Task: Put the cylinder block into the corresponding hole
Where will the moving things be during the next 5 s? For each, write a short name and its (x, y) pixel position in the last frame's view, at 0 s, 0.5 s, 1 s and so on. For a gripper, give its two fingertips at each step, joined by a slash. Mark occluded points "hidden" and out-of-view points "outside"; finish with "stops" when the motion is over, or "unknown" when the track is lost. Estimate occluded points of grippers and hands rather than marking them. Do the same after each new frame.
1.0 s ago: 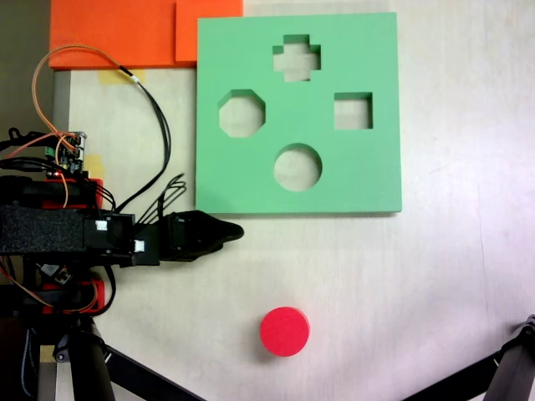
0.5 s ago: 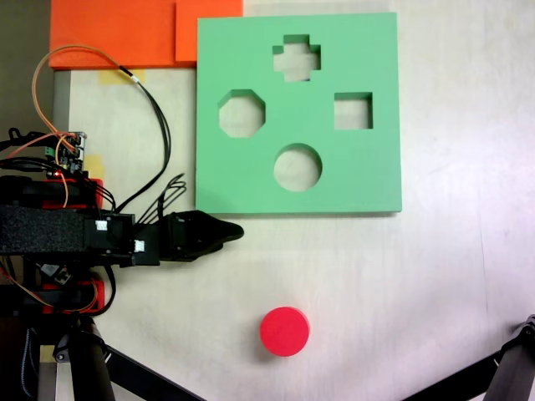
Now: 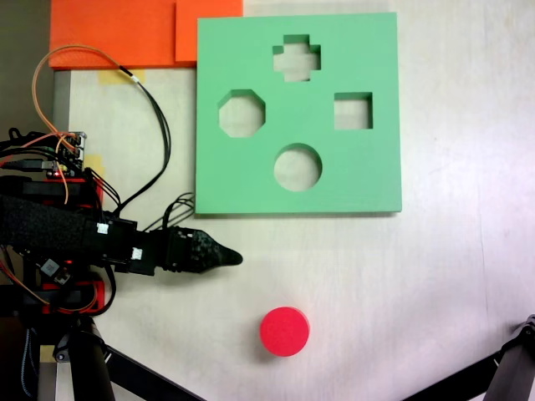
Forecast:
red cylinder block: (285, 332) (285, 332) (285, 332) (285, 332) (285, 332) (285, 332) (287, 332) (300, 323) (308, 318) (314, 314) (301, 281)
gripper: (236, 258)/(202, 254) (243, 290)/(245, 257) (227, 319)/(230, 266) (252, 325)/(249, 272) (279, 341)/(279, 287) (294, 351)/(296, 297) (302, 351)/(303, 297) (315, 337)/(314, 298) (319, 345)/(320, 299) (330, 333)/(330, 298) (315, 314)/(316, 280)

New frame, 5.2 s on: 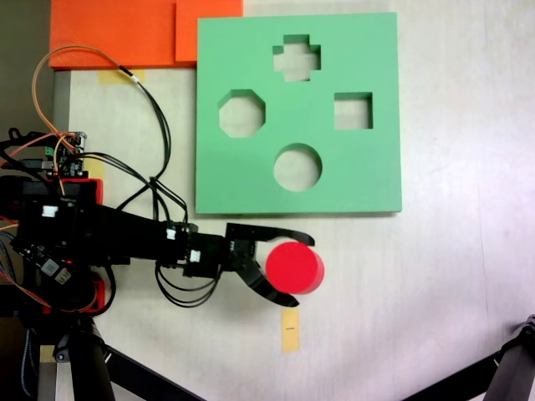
red cylinder block: (295, 268) (279, 166) (290, 159) (299, 159) (303, 156) (302, 158) (298, 162) stops
gripper: (311, 279)/(309, 246) (301, 172)/(284, 151) (316, 163)/(293, 146) (322, 165)/(296, 150) (329, 161)/(302, 146) (329, 161)/(298, 146) (301, 175)/(260, 150) (289, 216)/(261, 204) (258, 238)/(234, 240) (236, 243)/(204, 244) (237, 242)/(203, 243)

